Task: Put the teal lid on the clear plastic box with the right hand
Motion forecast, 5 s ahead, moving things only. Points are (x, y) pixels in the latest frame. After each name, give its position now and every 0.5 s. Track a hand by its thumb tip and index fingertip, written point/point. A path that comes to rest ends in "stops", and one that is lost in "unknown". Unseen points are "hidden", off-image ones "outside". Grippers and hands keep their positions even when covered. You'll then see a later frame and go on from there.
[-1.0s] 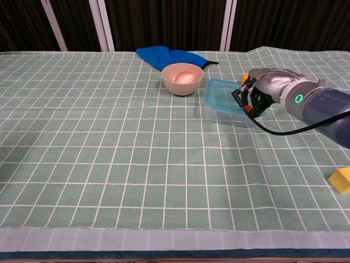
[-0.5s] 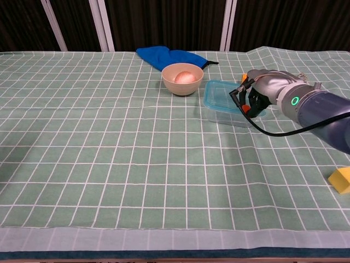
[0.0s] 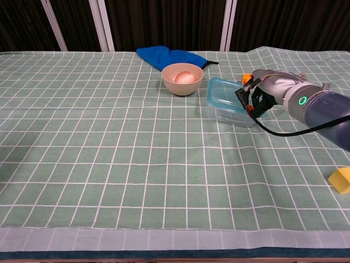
teal lid: (237, 98) (239, 97) (240, 96) (238, 98) (238, 98) (237, 98) (236, 98) (233, 99) (226, 99) stops
clear plastic box: (236, 106) (237, 105) (238, 105) (237, 106) (237, 106) (236, 107) (235, 107) (232, 107) (225, 107) stops
right robot hand: (246, 107)/(246, 102) (248, 108)/(248, 102) (249, 108)/(249, 103) (246, 108)/(247, 103) (247, 110)/(248, 104) (246, 111)/(247, 105) (245, 111)/(245, 106) (241, 107)/(240, 98) (240, 96)/(237, 61) (275, 78)/(270, 20) outside

